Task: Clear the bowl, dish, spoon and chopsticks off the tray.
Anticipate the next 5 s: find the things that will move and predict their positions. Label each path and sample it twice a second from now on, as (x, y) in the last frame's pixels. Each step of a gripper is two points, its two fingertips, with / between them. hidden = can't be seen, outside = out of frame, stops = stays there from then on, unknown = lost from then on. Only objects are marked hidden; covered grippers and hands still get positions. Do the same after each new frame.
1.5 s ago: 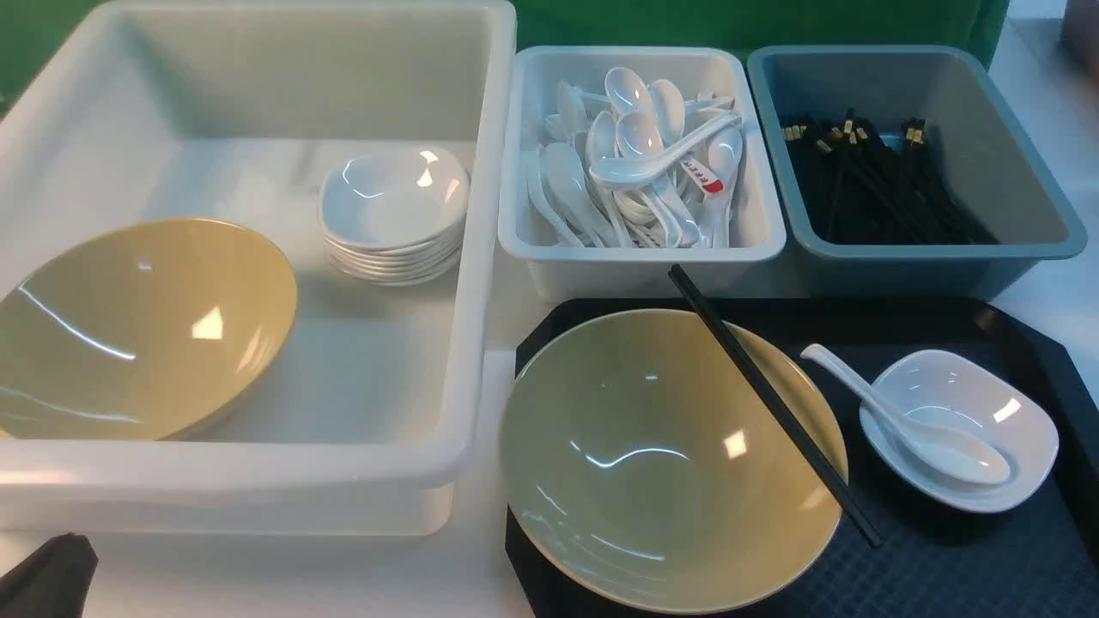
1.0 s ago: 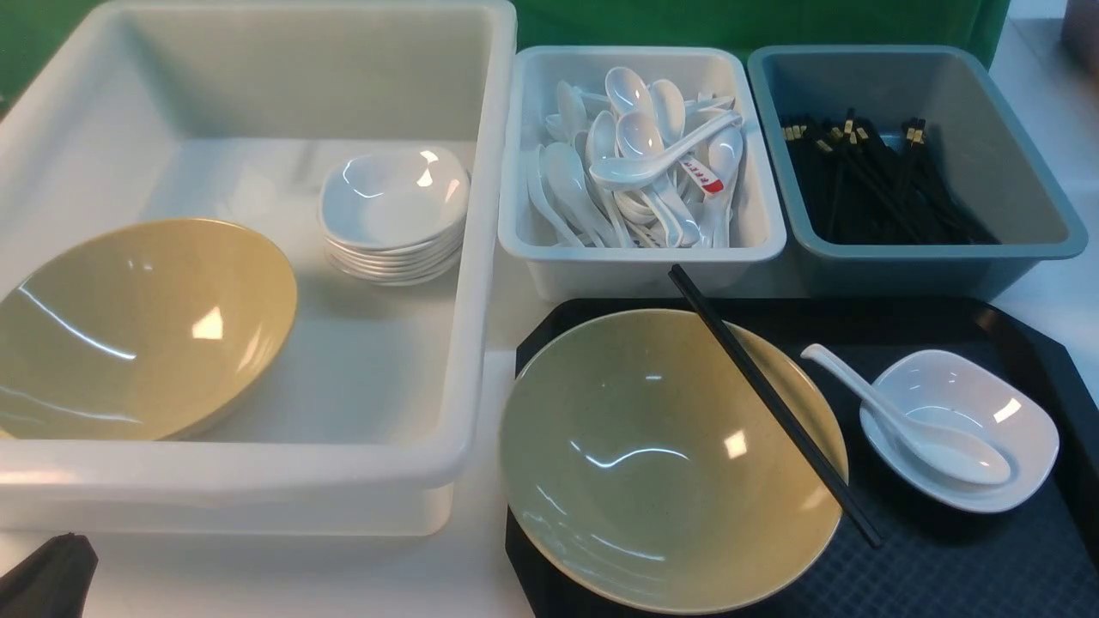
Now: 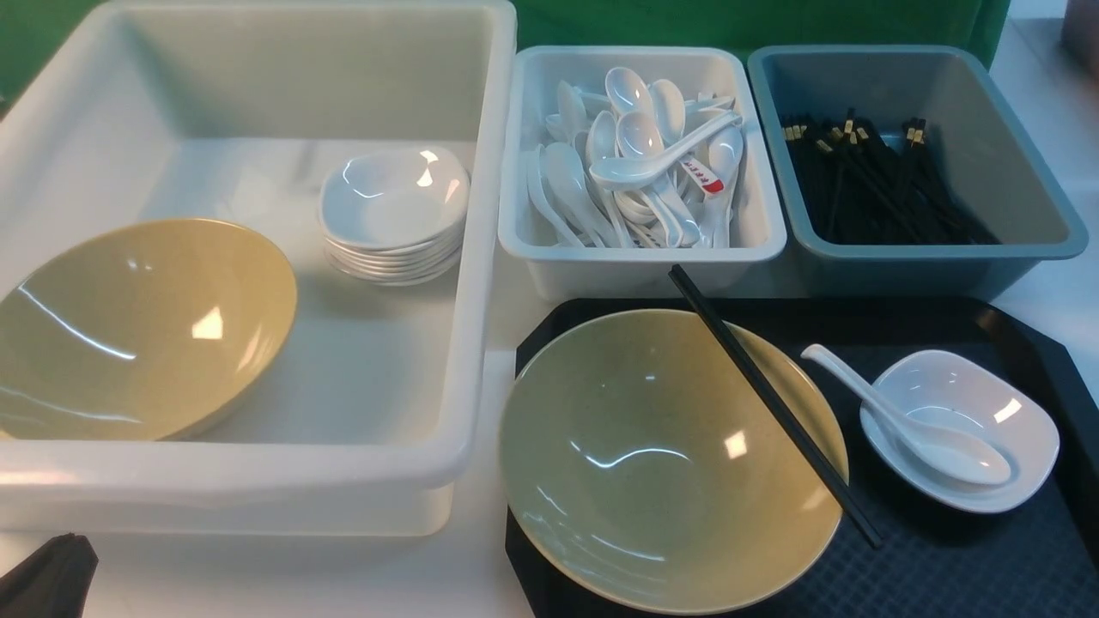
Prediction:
black chopsticks: (776, 405) (776, 405) (776, 405) (776, 405) (776, 405) (776, 405) (765, 389) (813, 290) (876, 171) (893, 183) (893, 185)
robot's left gripper: (83, 560)/(83, 560) (126, 552)/(126, 552) (210, 548)/(210, 548) (67, 466)/(67, 466) (226, 462)/(226, 462) (341, 449)/(341, 449) (334, 438)/(334, 438) (356, 419)/(356, 419) (602, 175)/(602, 175) (571, 99)/(572, 100) (526, 176)/(527, 177)
robot's right gripper: outside outside outside outside (856, 356)/(860, 352) (745, 388)/(786, 351) (731, 400)/(764, 373) (788, 265)/(801, 254) (890, 18)/(907, 17) (914, 80)/(977, 82) (960, 187)/(1028, 152)

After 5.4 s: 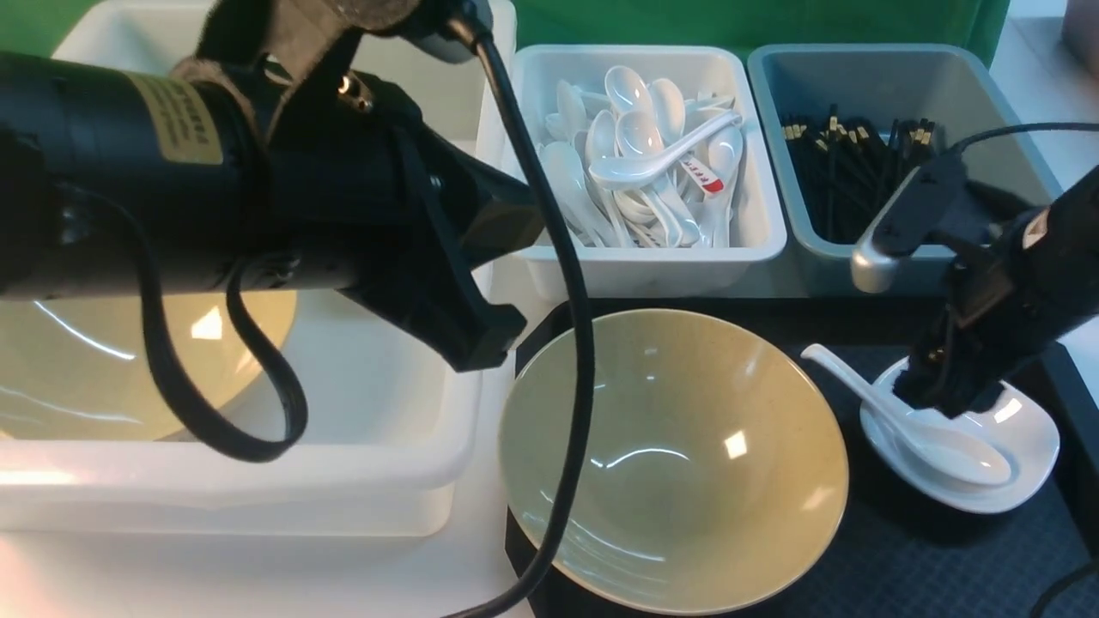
white soup spoon: (917, 424) (858, 277) (798, 130) (729, 57) (646, 95) (579, 125) (579, 125) hidden (579, 125) stops
large tan bowl: (673, 460) (673, 460) (673, 460) (673, 460) (673, 460) (673, 460) (680, 450) (607, 351) (196, 137) (130, 290) (142, 318)
robot's left gripper: (529, 218)/(530, 218) (544, 244)/(544, 244) (448, 227)/(448, 227) (382, 296)/(382, 296) (420, 334)/(441, 346) (591, 272)/(650, 318) (595, 336)/(635, 374) (614, 200)/(616, 202) outside outside outside
robot's right gripper: (906, 396)/(943, 343) (825, 402)/(849, 359) (820, 211)/(833, 193) outside outside (1015, 94)/(1046, 65) outside (1051, 203)/(1077, 171) (842, 114)/(847, 104) (841, 125)/(846, 113) (869, 125)/(875, 112)

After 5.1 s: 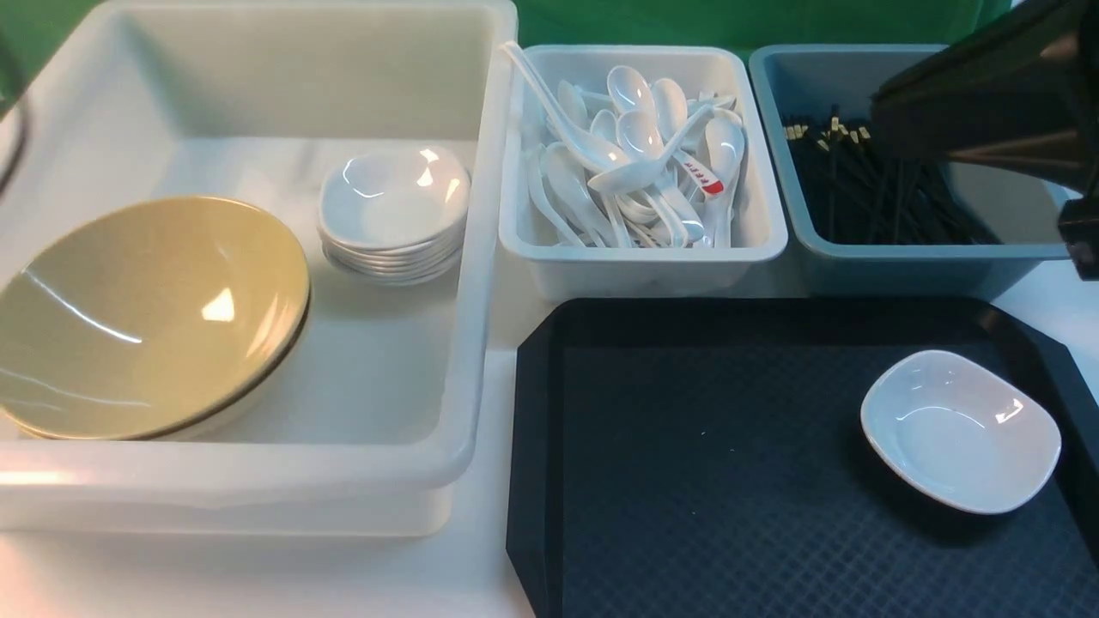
small white dish: (960, 431) (960, 431) (960, 431) (968, 453) (646, 265) (323, 77) (354, 130) (385, 183) (392, 194) stops
robot's left gripper: outside (746, 274)/(756, 280) (847, 362)/(914, 402) (913, 397)/(919, 400) outside (259, 33)/(261, 33) (302, 92)/(304, 92) (316, 192)/(359, 198) outside outside outside
robot's right gripper: (888, 127)/(895, 116) outside outside outside (1062, 340)/(1070, 329) (764, 336)/(768, 328) (748, 421)/(751, 413) (765, 440)/(768, 432) (743, 383)/(747, 374) (772, 164)/(778, 155) (960, 138)/(968, 128)

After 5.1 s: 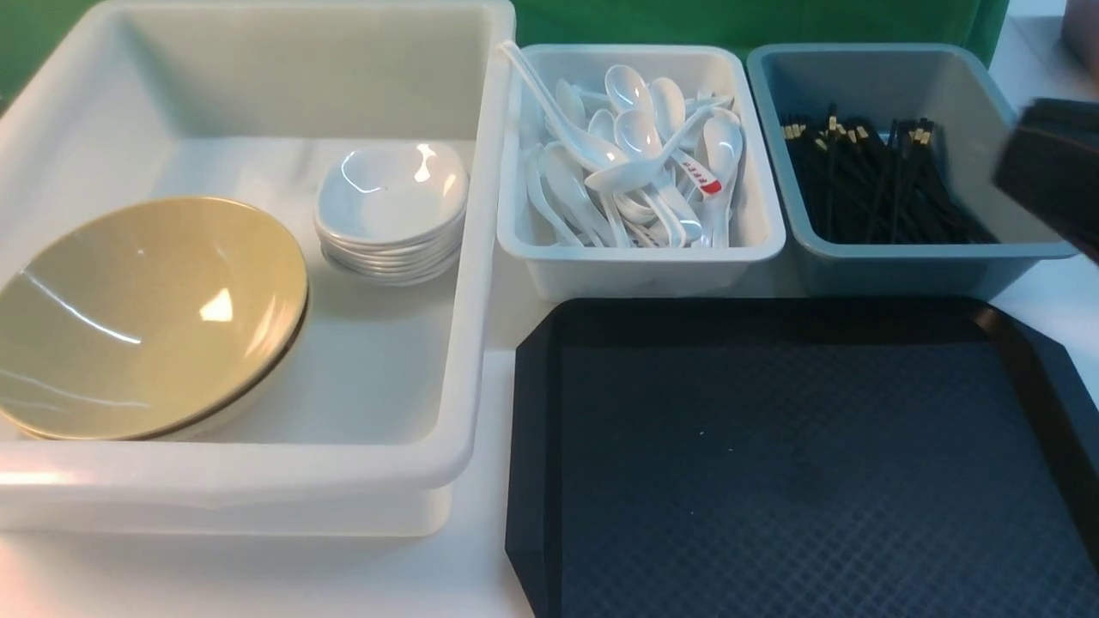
robot's left gripper: outside outside outside outside outside outside outside outside (57, 558)/(57, 558) stops
robot's right gripper: (1016, 150)/(1025, 139) outside outside outside outside stops

